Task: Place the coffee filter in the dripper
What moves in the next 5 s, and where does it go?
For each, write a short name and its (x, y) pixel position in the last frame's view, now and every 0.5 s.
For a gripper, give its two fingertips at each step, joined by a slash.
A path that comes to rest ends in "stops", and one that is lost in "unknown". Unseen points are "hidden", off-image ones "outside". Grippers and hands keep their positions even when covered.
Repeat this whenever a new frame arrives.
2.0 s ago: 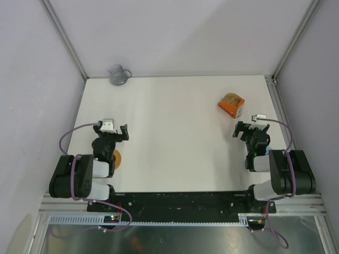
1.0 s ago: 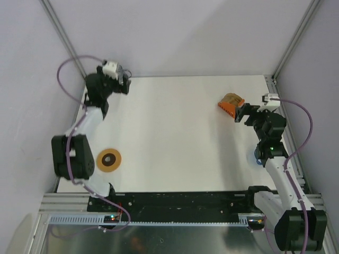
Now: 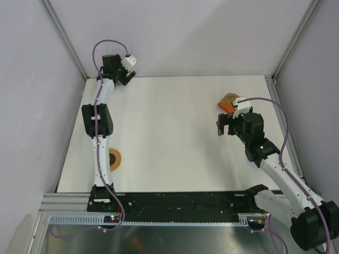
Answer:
glass carafe: (119, 76) (119, 76) (119, 76) (119, 76) (118, 77) (117, 80) (135, 88) (166, 121) (177, 135) (180, 138) (180, 139)
robot's left gripper: (117, 67)/(128, 78) (116, 68)/(126, 79) (117, 69)/(124, 78) (119, 73)/(123, 78) (122, 79)/(122, 80) (121, 82)/(121, 82) (139, 89)/(139, 90) (170, 123)/(171, 123) (182, 135)/(183, 136) (185, 140)/(186, 141) (183, 136)/(190, 146)
robot's right gripper: (217, 122)/(236, 117) (215, 122)/(233, 116) (214, 122)/(232, 115) (213, 123)/(231, 115) (214, 124)/(232, 116) (213, 125)/(232, 117) (210, 124)/(228, 116) (232, 121)/(252, 123) (234, 124)/(254, 128) (239, 123)/(258, 128) (240, 123)/(259, 129)

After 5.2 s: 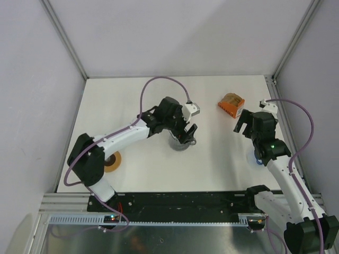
wooden ring holder: (109, 160) (109, 160) (109, 160) (109, 160) (109, 160) (113, 156) (122, 148) (145, 130) (175, 131) (181, 133) (181, 133)
robot's left gripper: (184, 126)/(193, 140) (171, 117)/(180, 132) (108, 133)/(121, 143) (95, 153)/(107, 158) (97, 154)/(107, 157) (105, 157)/(105, 157) (118, 144)/(118, 144) (143, 126)/(143, 126) (176, 127)/(176, 127) (180, 128)/(180, 128) (180, 128)/(180, 128)
robot's right gripper: (239, 123)/(258, 129) (233, 124)/(252, 128) (229, 126)/(247, 128) (230, 125)/(247, 127) (230, 125)/(247, 127) (230, 125)/(247, 127) (228, 125)/(245, 128) (219, 126)/(236, 128) (225, 125)/(243, 127) (232, 127)/(250, 129) (232, 128)/(251, 130)

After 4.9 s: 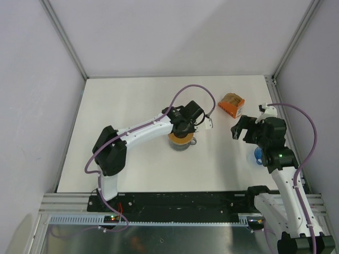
blue ribbed cone dripper: (264, 155) (264, 155) (264, 155) (264, 155) (264, 155) (264, 155) (265, 152) (255, 147) (224, 126) (189, 120) (181, 120)
robot's left gripper: (180, 128)/(180, 128) (180, 125)/(182, 130) (180, 115)/(183, 127) (170, 104)/(176, 118) (168, 108)/(174, 122) (168, 108)/(174, 122) (167, 107)/(173, 121) (165, 106)/(172, 120) (153, 100)/(163, 110) (158, 99)/(167, 107) (168, 111)/(175, 117)
robot's right gripper: (232, 128)/(250, 130) (232, 128)/(250, 131) (245, 129)/(264, 136) (280, 140)/(294, 157) (277, 151)/(283, 169) (270, 153)/(275, 169) (268, 160)/(269, 160) (259, 154)/(260, 154) (234, 128)/(234, 129) (192, 120)/(192, 120) (187, 119)/(187, 119)

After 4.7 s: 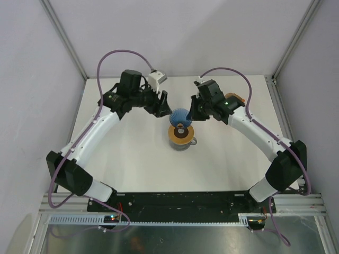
robot's left gripper: (163, 105)/(172, 112) (169, 113)/(174, 117) (174, 118)/(174, 119) (175, 117)/(175, 117) (176, 115)/(178, 117) (175, 118)/(176, 119) (175, 120)/(176, 121) (174, 119)/(175, 120) (174, 119)/(175, 120) (173, 118)/(177, 121) (173, 111)/(178, 115)

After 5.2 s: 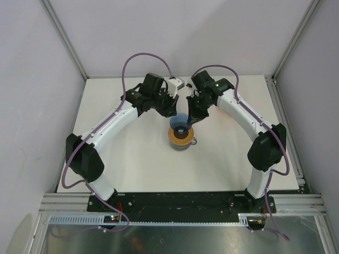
robot's left gripper: (175, 112)/(176, 114) (175, 116)/(176, 117) (177, 117)/(177, 117) stops

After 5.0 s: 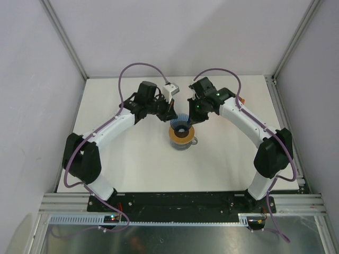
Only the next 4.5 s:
robot's left gripper: (177, 118)/(177, 118) (177, 118)/(177, 118) (176, 119)/(177, 119) (174, 124)/(178, 127) (173, 120)/(180, 125) (169, 111)/(179, 119) (163, 106)/(173, 113) (162, 106)/(173, 113) (160, 106)/(171, 112) (158, 106)/(169, 112)
robot's right gripper: (189, 124)/(189, 124) (189, 124)/(189, 124) (189, 124)/(189, 124) (186, 124)/(191, 123) (184, 120)/(192, 119) (203, 101)/(220, 101) (243, 96)/(256, 102) (241, 98)/(252, 103) (233, 90)/(243, 88) (232, 92)/(238, 90)

